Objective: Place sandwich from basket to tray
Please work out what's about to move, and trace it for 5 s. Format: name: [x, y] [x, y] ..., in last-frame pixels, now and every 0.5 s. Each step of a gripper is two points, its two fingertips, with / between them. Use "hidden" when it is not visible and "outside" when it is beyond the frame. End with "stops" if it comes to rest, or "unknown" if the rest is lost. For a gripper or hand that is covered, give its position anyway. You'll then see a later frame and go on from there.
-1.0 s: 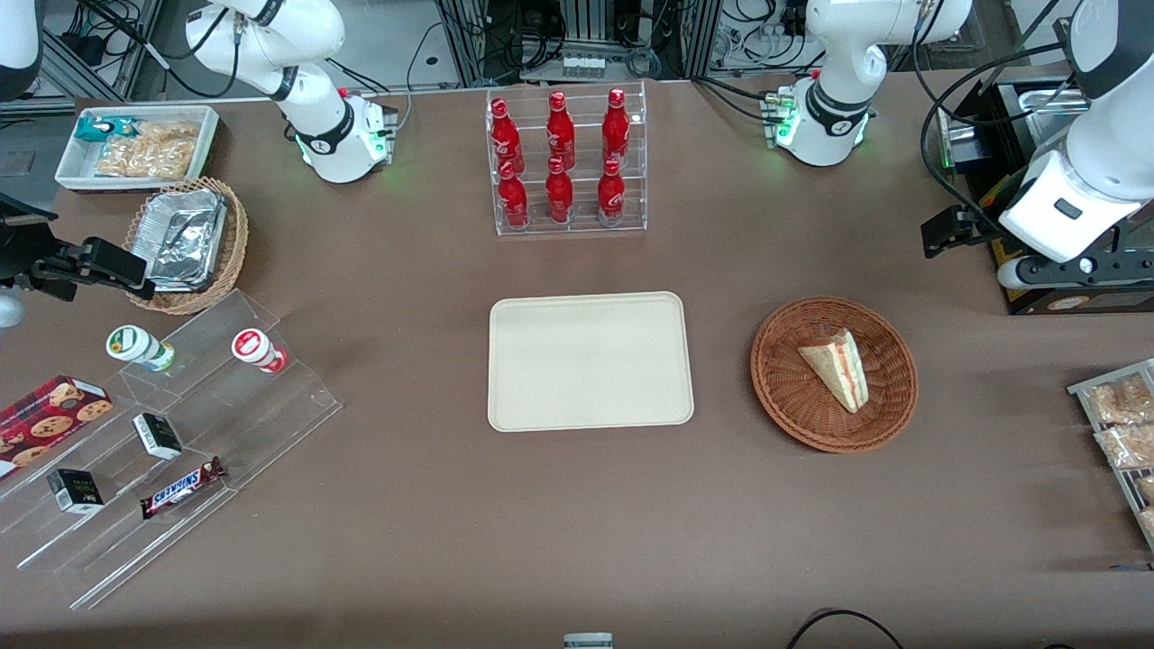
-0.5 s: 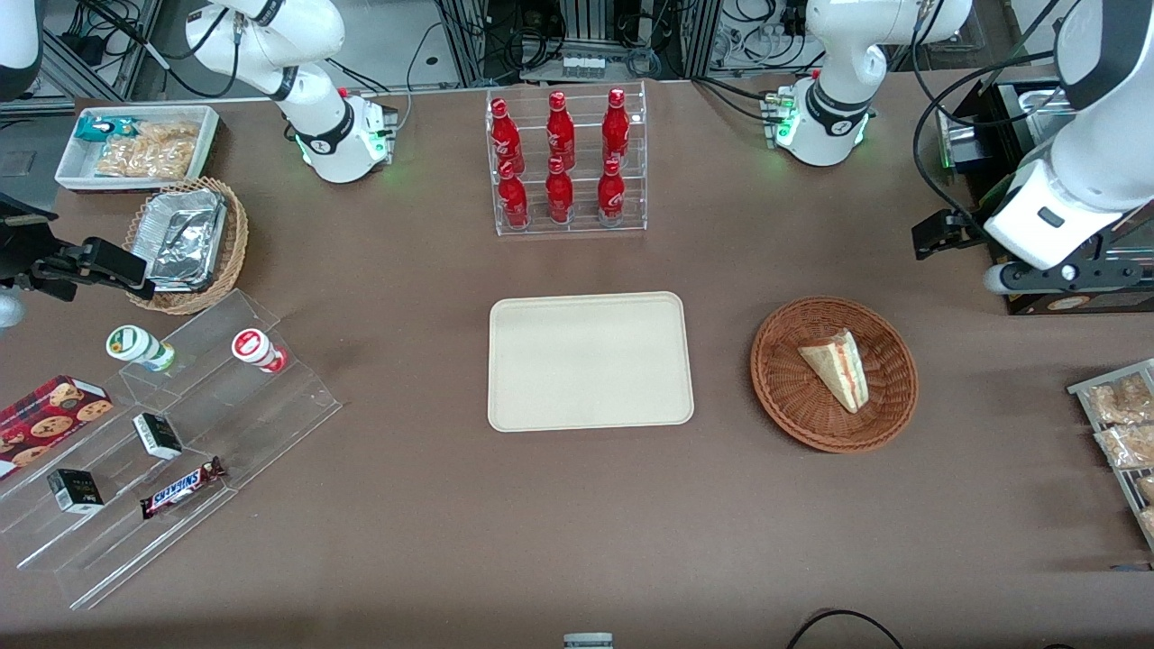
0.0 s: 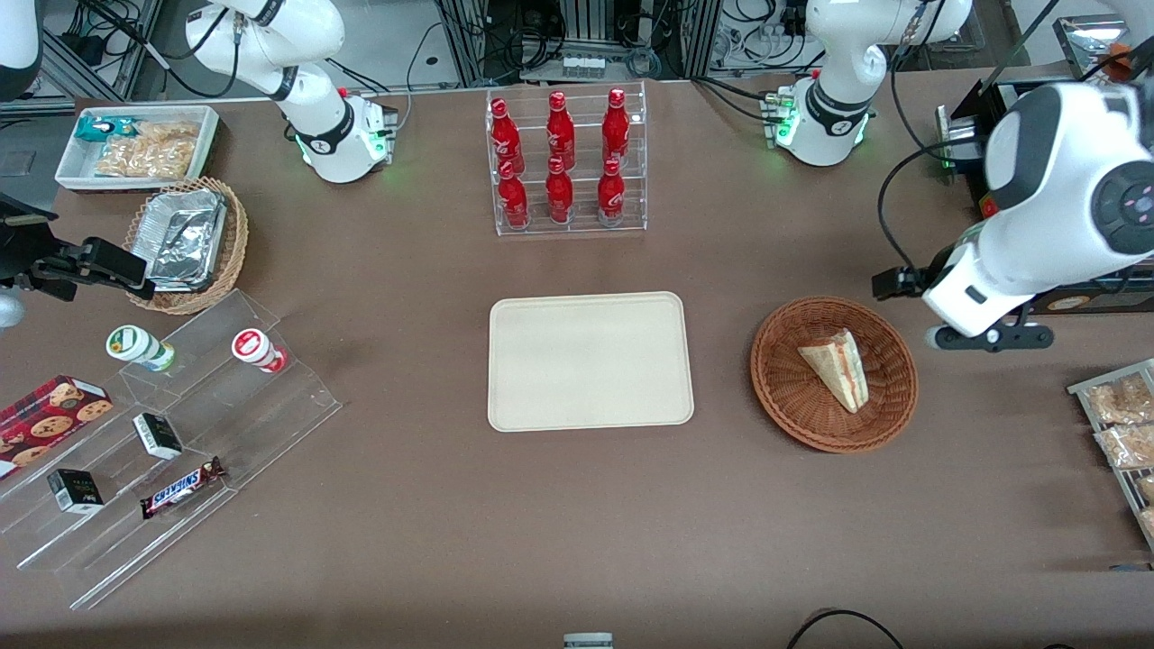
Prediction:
triangular sandwich: [837, 368] [837, 368] [837, 368] [837, 368] [839, 373] [801, 375] [727, 370] [652, 366] [614, 363] [604, 362] [594, 361]
right gripper: [941, 352]/[992, 352] [887, 371]/[930, 371] [864, 375]/[903, 368] [842, 378]/[875, 365] [840, 384]/[867, 372] [801, 385]/[824, 376] [721, 381]/[745, 373] [641, 377]/[666, 371] [608, 376]/[637, 370] [610, 377]/[645, 371] [611, 378]/[652, 371]

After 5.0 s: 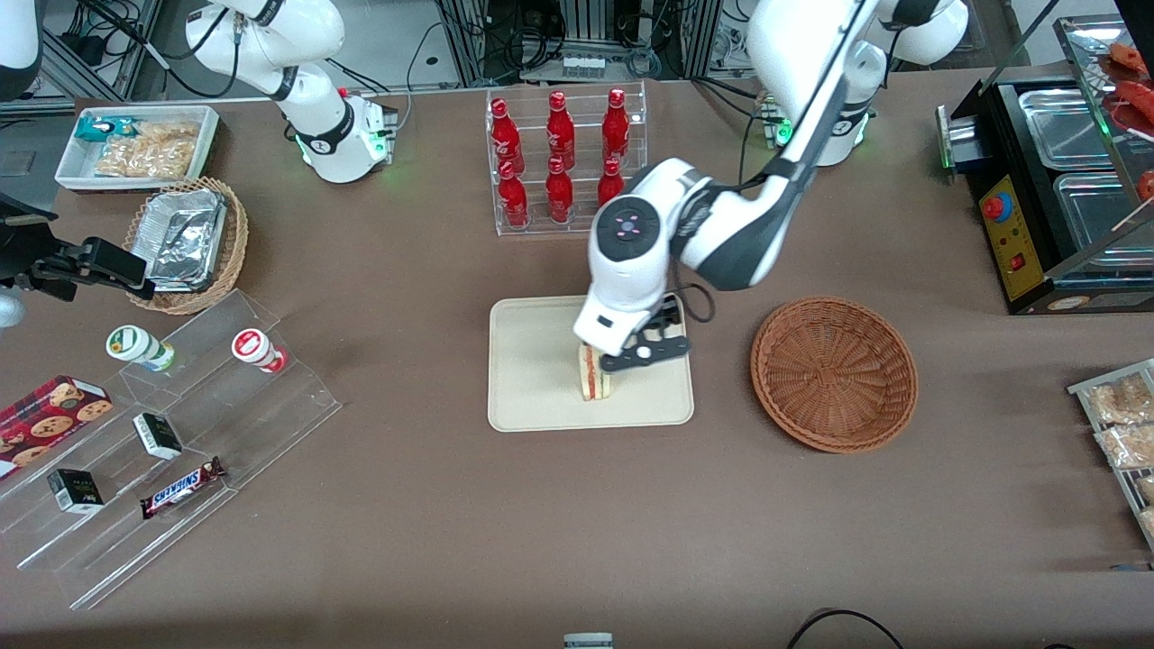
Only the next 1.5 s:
right gripper: [611, 379]/[653, 371] [738, 361]/[784, 356] [865, 343]/[915, 341] [984, 326]/[1039, 326]

